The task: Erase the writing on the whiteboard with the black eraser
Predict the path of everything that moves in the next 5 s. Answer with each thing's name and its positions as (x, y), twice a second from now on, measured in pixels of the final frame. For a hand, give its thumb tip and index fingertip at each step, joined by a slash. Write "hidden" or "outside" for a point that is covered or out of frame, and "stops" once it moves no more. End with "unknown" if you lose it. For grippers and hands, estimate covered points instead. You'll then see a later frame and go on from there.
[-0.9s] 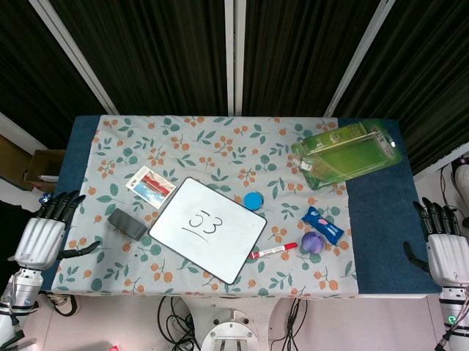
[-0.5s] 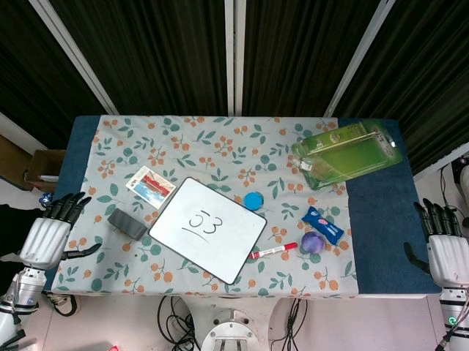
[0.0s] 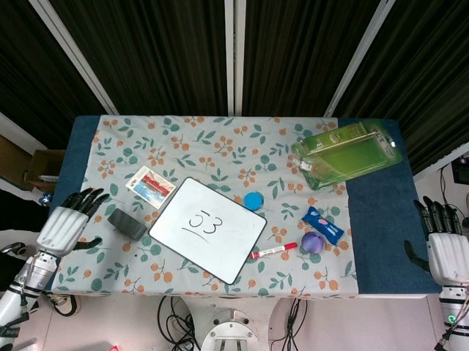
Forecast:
black eraser: (128, 224) (128, 224) (128, 224) (127, 224) (127, 224) (129, 223) (138, 223) (171, 229) (200, 240) (194, 234) (195, 224)
left robot hand: (102, 238)/(109, 195) (110, 233)/(133, 197) (118, 233)/(139, 207) (122, 231)/(135, 214) (124, 232)/(134, 217) (128, 232)/(136, 215) (137, 231)/(144, 215) (168, 237)/(178, 220) (196, 246)/(207, 231) (191, 240)/(201, 225) (193, 231)/(202, 216)
right robot hand: (406, 241)/(415, 200) (405, 242)/(413, 202) (405, 243)/(414, 202) (406, 243)/(415, 203) (405, 243)/(413, 203) (404, 243)/(411, 204) (402, 243)/(409, 203) (402, 243)/(410, 204) (413, 244)/(423, 205) (411, 244)/(421, 204) (409, 244)/(418, 203)

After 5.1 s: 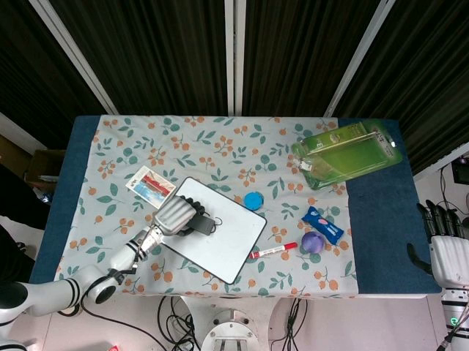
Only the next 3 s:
black eraser: (196, 222) (202, 212) (205, 207) (218, 227) (207, 243) (186, 233) (149, 211)
left robot hand: (194, 229)/(202, 214) (201, 219)/(210, 204) (204, 214)/(212, 199) (215, 234)/(225, 219) (203, 249)/(214, 234) (184, 240)/(194, 224) (150, 219)/(155, 202)

